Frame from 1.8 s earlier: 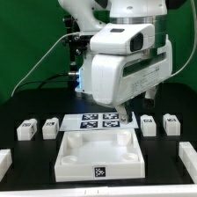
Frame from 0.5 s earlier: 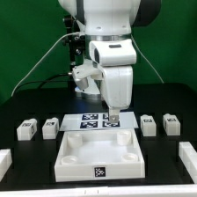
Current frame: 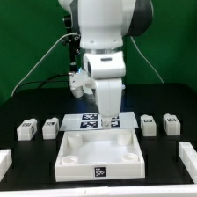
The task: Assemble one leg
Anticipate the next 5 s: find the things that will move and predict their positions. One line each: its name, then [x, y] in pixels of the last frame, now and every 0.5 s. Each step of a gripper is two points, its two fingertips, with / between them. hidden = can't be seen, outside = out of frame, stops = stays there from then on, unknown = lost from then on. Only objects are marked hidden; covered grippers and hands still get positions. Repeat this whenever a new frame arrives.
white square tabletop: [100, 155] [100, 155] [103, 154] [105, 154] [119, 157] [140, 164] [146, 166] stops
gripper: [104, 127]/[100, 115] [99, 142]/[97, 128] [98, 137]/[97, 133] [98, 135]/[97, 134] [103, 136]/[103, 135] [130, 143]/[130, 142] [135, 147]/[135, 146] [136, 153]/[132, 140] [136, 155]/[132, 139] [132, 147]/[129, 132] [146, 124]/[162, 113]

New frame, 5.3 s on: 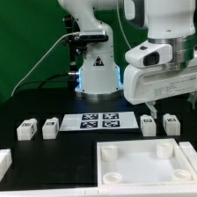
white table leg with tags: [172, 124] [172, 124] [172, 124] [172, 124] [172, 124] [172, 124] [175, 124] [175, 117] [175, 108] [175, 99] [178, 100]
gripper: [160, 117]/[187, 111] [163, 116]/[193, 112] [169, 109]/[195, 107] [168, 113]/[195, 110] [167, 119]/[193, 117] [166, 125]/[192, 123] [171, 125]/[186, 123] [173, 124]/[184, 123] [173, 124]/[184, 123] [168, 99]/[181, 97] [165, 73]/[180, 71]

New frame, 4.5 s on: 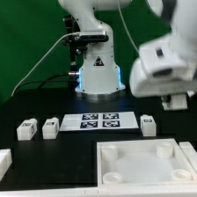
white table leg with tags: [175, 99] [178, 100] [182, 101] [185, 102] [185, 109] [183, 126] [183, 132] [183, 138] [185, 145] [183, 149] [183, 153]
gripper: [168, 99]/[181, 97] [165, 73]/[180, 71] [166, 79]/[181, 76] [174, 93]/[192, 90] [174, 102]/[192, 99] [172, 121]/[189, 117] [173, 122]/[190, 119] [176, 129]/[193, 125] [173, 137]/[191, 133] [172, 140]/[189, 136] [171, 145]/[189, 142]

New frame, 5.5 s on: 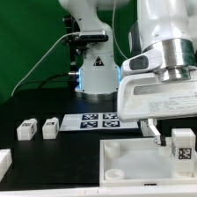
white table leg with tags: [183, 154] [183, 154] [183, 154] [183, 154] [183, 154] [182, 154] [180, 154] [184, 156] [186, 158] [185, 157] [184, 157]
gripper: [172, 145]/[194, 143] [163, 146]/outside [163, 145]/outside [163, 129]/outside [156, 139]/outside [158, 143]/outside [169, 140]/[188, 142] [174, 141]/[184, 149] [179, 140]/[181, 149] [172, 138]/outside [158, 148]/outside

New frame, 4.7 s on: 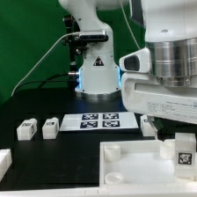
gripper: [166, 140]/outside [162, 148]/[195, 149] [173, 146]/[189, 151] [178, 145]/[181, 154] [174, 147]/[189, 161] [166, 149]/outside [161, 154]/outside [172, 152]/[191, 155] [176, 150]/[185, 158] [181, 149]/[182, 157] [173, 146]/outside

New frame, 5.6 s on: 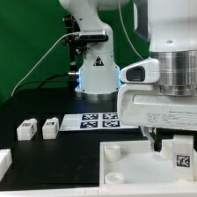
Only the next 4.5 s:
gripper: [161, 151]/outside [175, 151]/[195, 155] [182, 150]/[190, 158] [192, 152]/[191, 161] [180, 148]/outside [168, 151]/outside [172, 154]/outside [178, 152]/[192, 158] [184, 150]/[184, 159] [185, 147]/[184, 163]

